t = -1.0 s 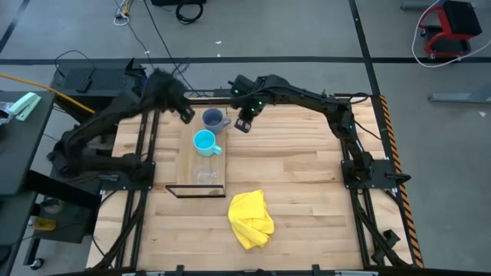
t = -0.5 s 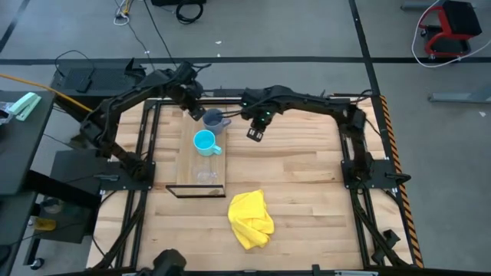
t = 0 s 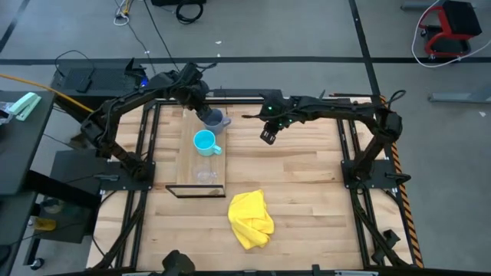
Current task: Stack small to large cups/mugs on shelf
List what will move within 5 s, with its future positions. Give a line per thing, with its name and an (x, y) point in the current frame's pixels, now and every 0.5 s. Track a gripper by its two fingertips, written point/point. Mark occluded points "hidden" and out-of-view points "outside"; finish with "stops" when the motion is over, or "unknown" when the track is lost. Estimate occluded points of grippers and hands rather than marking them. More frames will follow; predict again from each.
gray-blue mug: (215, 120) (213, 120) (211, 120) (206, 118) stops
robot's left gripper: (205, 109)/(209, 114) (205, 111)/(209, 115) (204, 112)/(205, 112) (198, 113)/(198, 113) (196, 113)/(197, 114) (195, 113)/(199, 116) (192, 108)/(197, 112) (182, 105)/(186, 109) (162, 117)/(166, 122) (154, 139)/(154, 145) (145, 144)/(144, 152)
robot's right gripper: (264, 129)/(265, 126) (261, 131)/(262, 128) (260, 130)/(262, 128) (259, 134)/(260, 131) (259, 134)/(260, 132) (259, 134)/(260, 132) (259, 135)/(260, 132) (257, 138)/(258, 135) (286, 158)/(285, 154) (303, 187)/(299, 183) (340, 162)/(336, 158)

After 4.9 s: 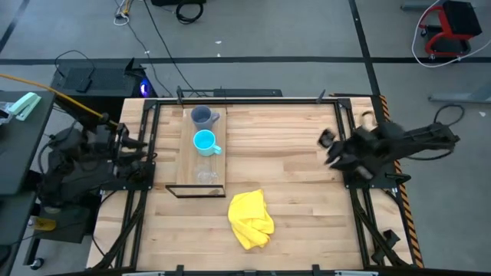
robot's left gripper: (149, 145)/(147, 152) (147, 141)/(146, 149) (157, 142)/(155, 149) (163, 135)/(162, 144) (174, 133)/(174, 140) (183, 135)/(183, 142) (186, 134)/(188, 140) stops
robot's right gripper: (327, 169)/(322, 165) (369, 152)/(364, 147) (351, 158)/(347, 154) (342, 166)/(338, 162) (340, 166)/(336, 162) (329, 169)/(326, 165) (320, 175)/(317, 171) (311, 182)/(309, 178) stops

